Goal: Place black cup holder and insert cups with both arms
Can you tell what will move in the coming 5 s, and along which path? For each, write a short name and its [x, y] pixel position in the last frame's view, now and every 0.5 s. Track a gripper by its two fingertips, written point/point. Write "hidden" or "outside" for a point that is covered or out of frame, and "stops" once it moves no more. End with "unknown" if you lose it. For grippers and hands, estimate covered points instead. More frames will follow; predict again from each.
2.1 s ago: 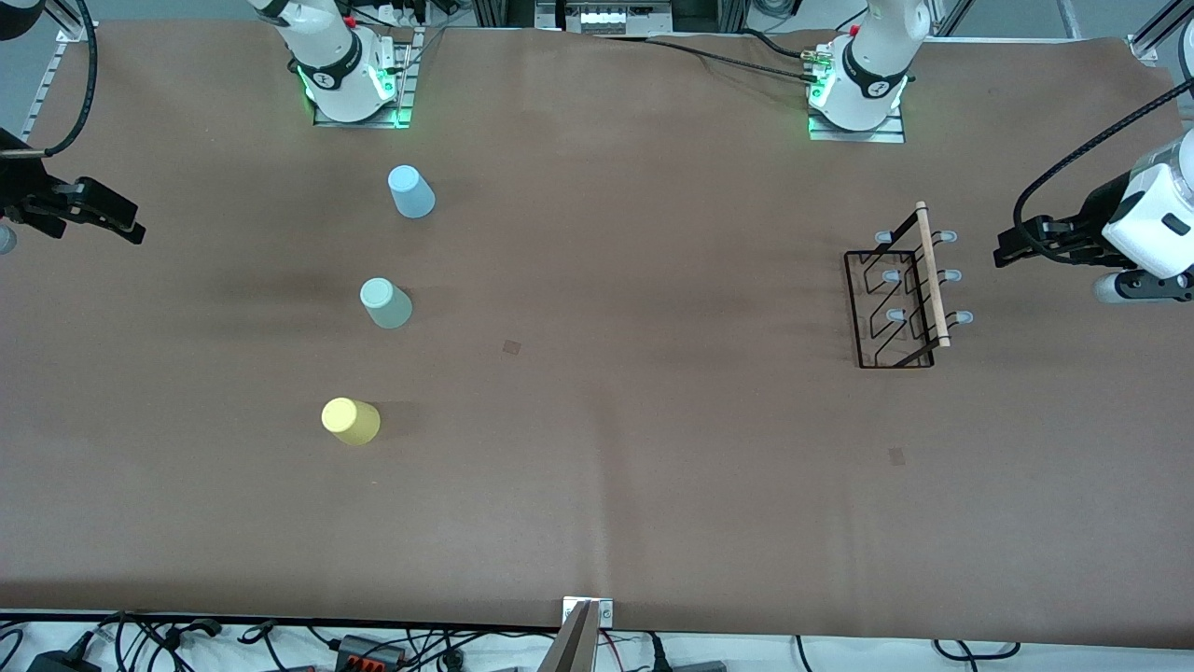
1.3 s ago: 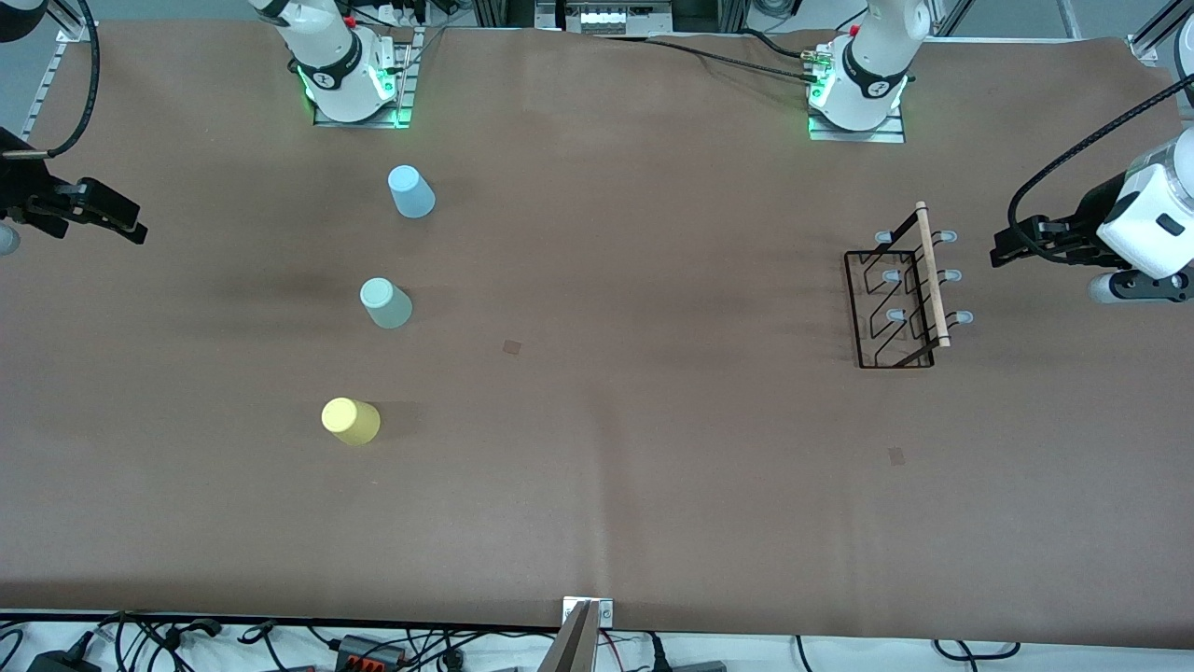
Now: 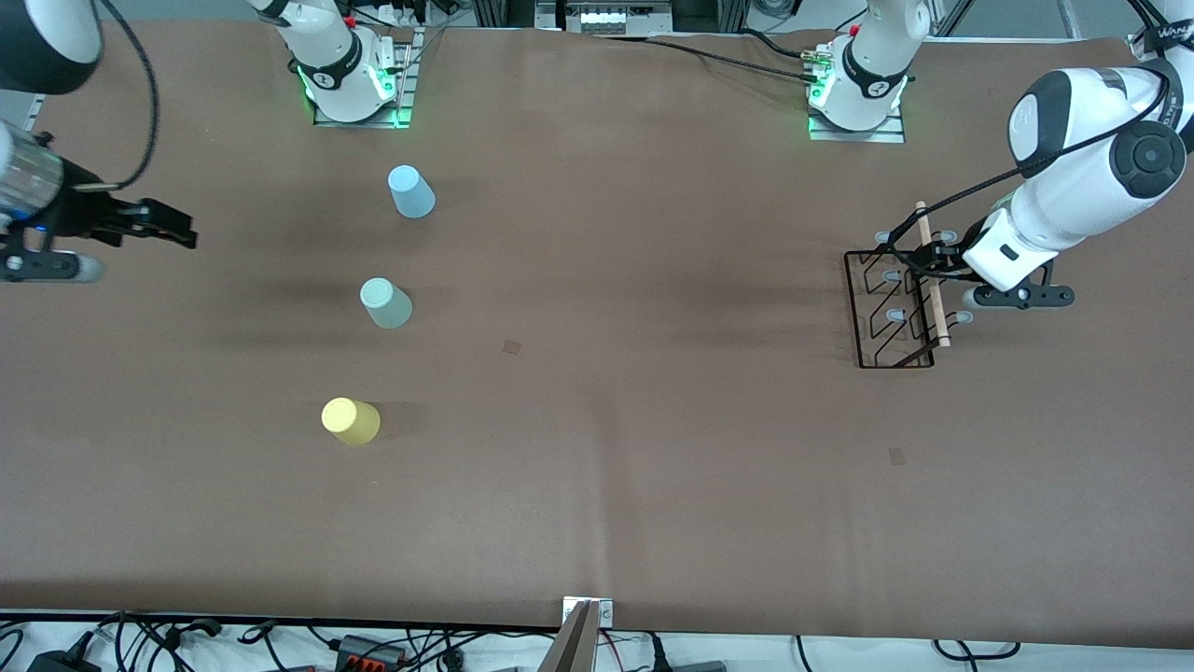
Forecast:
black wire cup holder with wooden handle: [903, 297] [903, 297] [902, 297] [892, 294] [845, 291] [797, 287] [706, 288] [611, 292] [606, 296] stops
pale green cup: [386, 302] [386, 302] [386, 302] [386, 302] [386, 302] [386, 302] [367, 308] [343, 314] [345, 316] [349, 317] [373, 304]
robot's left gripper: [917, 274]/[974, 275] [919, 273]/[967, 273] [894, 273]/[923, 273] [909, 274]/[919, 274] [918, 275]/[927, 275] [849, 260]/[861, 261] [655, 256]/[665, 257] [601, 267]/[611, 267] [591, 275]/[601, 275] [593, 283]/[607, 282] [668, 309]/[723, 299]
robot's right gripper: [125, 241]/[194, 242] [214, 265]/[275, 267] [311, 285]/[364, 289] [338, 287]/[389, 292] [351, 292]/[399, 300] [353, 292]/[401, 300] [358, 293]/[391, 299] [310, 304]/[348, 310] [316, 305]/[353, 311] [318, 306]/[355, 312] [340, 295]/[378, 299]

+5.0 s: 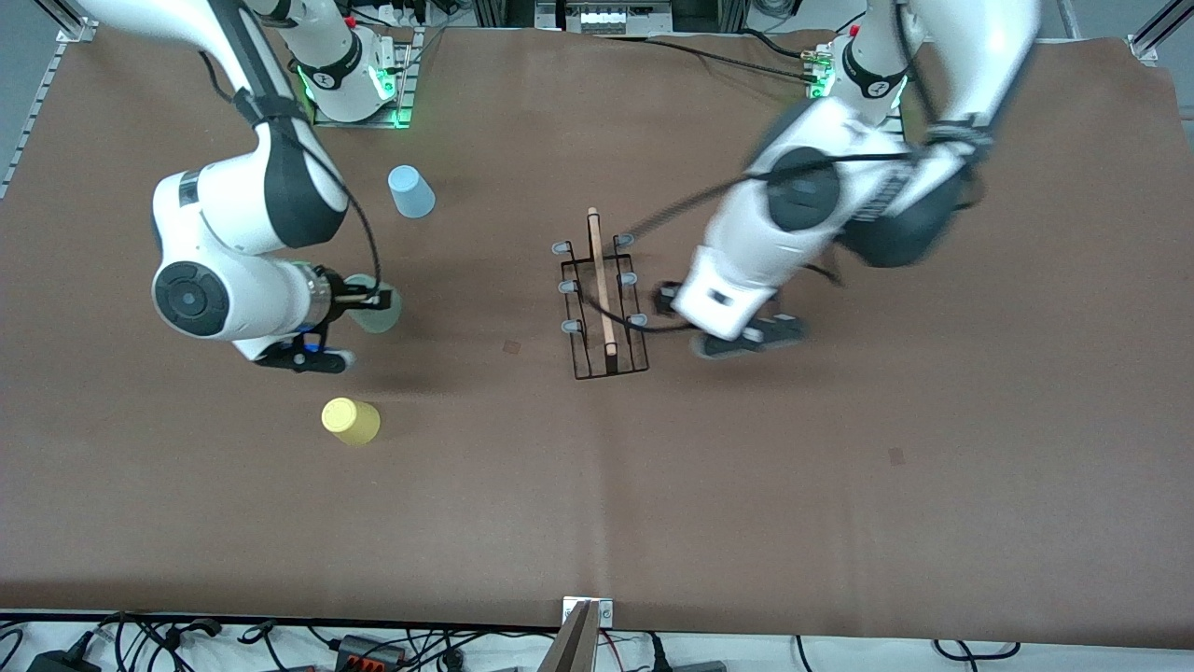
pale green cup: [373, 304] [485, 258] [565, 235] [572, 247] [571, 257] [567, 262] stops
robot's left gripper: [668, 309]/[723, 299] [857, 330]/[921, 322] [978, 261]/[1054, 249] [960, 263]/[1030, 253] stops
robot's right gripper: [340, 295]/[378, 299] [454, 244]/[494, 242] [530, 222]/[568, 220] [536, 229]/[573, 228] [537, 242]/[574, 241] [499, 257]/[554, 266] [328, 359]/[382, 376] [288, 393]/[338, 405] [299, 414]/[348, 426] [315, 416]/[363, 427] [328, 417]/[362, 421]

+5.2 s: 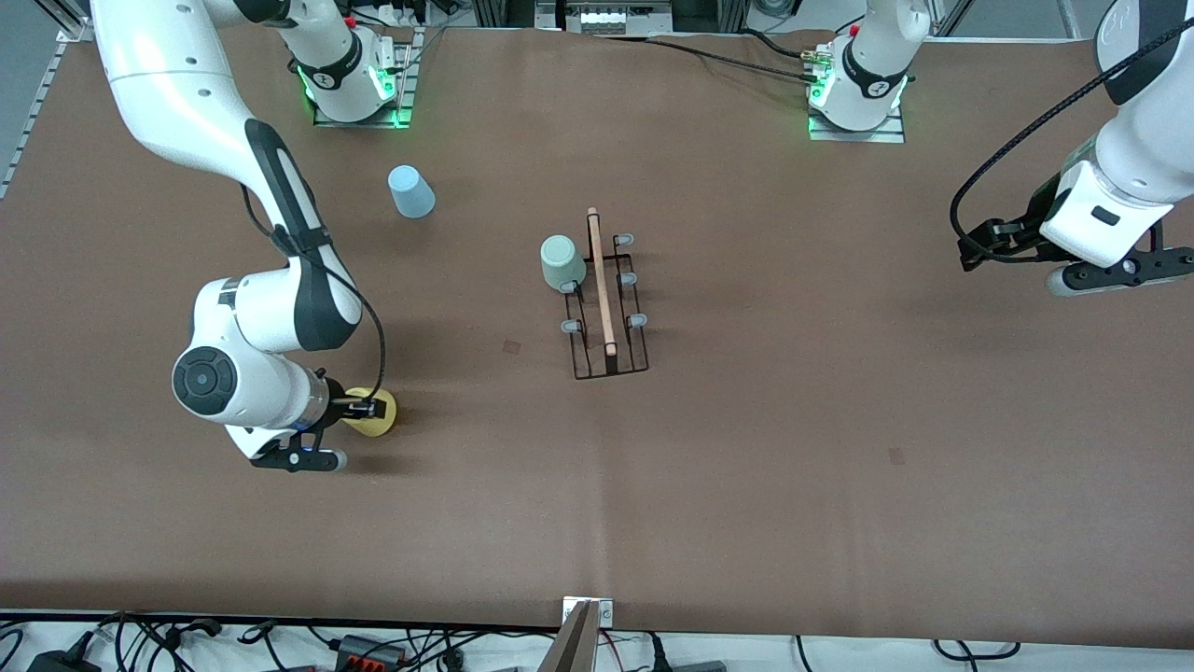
yellow cup: [369, 411] [463, 362] [540, 331] [577, 323] [580, 332] stops
robot's right gripper: [340, 411]/[375, 413] [435, 363]/[476, 354] [523, 325]/[563, 318] [556, 318]/[594, 313] [556, 325]/[594, 322] [548, 329]/[596, 325] [494, 343]/[555, 343] [326, 375]/[391, 386] [156, 366]/[222, 379] [58, 326]/[129, 333] [53, 314]/[127, 319]

